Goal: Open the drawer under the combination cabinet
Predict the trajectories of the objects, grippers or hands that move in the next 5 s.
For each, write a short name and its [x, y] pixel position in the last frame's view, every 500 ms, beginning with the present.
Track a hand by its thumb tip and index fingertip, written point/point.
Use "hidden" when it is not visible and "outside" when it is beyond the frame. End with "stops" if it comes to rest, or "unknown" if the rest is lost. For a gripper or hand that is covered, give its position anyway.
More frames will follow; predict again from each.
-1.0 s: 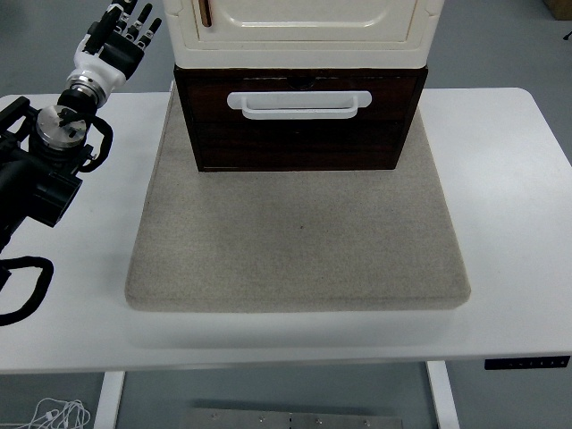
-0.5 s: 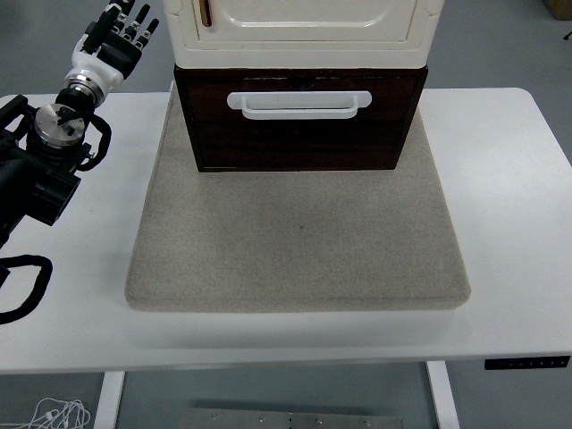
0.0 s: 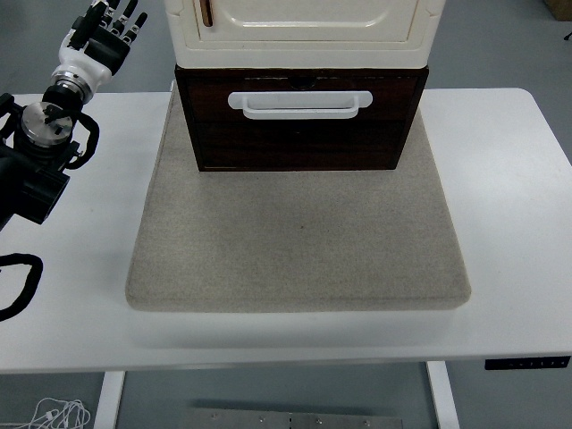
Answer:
black and white robot hand: [102, 4]/[104, 0] outside outside outside outside outside [316, 143]/[365, 72] [296, 163]/[336, 99] [295, 158]/[330, 97] [286, 159]/[318, 98] [280, 162]/[313, 104]

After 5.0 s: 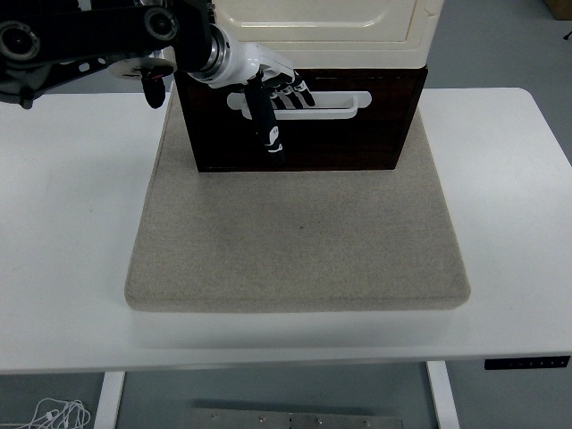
dark wooden drawer with white handle: [300, 109] [301, 112] [301, 115] [302, 118] stops
black and white robot hand: [280, 162]/[313, 105] [280, 170]/[316, 116] [272, 180]/[316, 129] [267, 185]/[317, 136] [264, 189]/[320, 143] [278, 173]/[338, 119] outside outside outside outside [76, 2]/[68, 0]

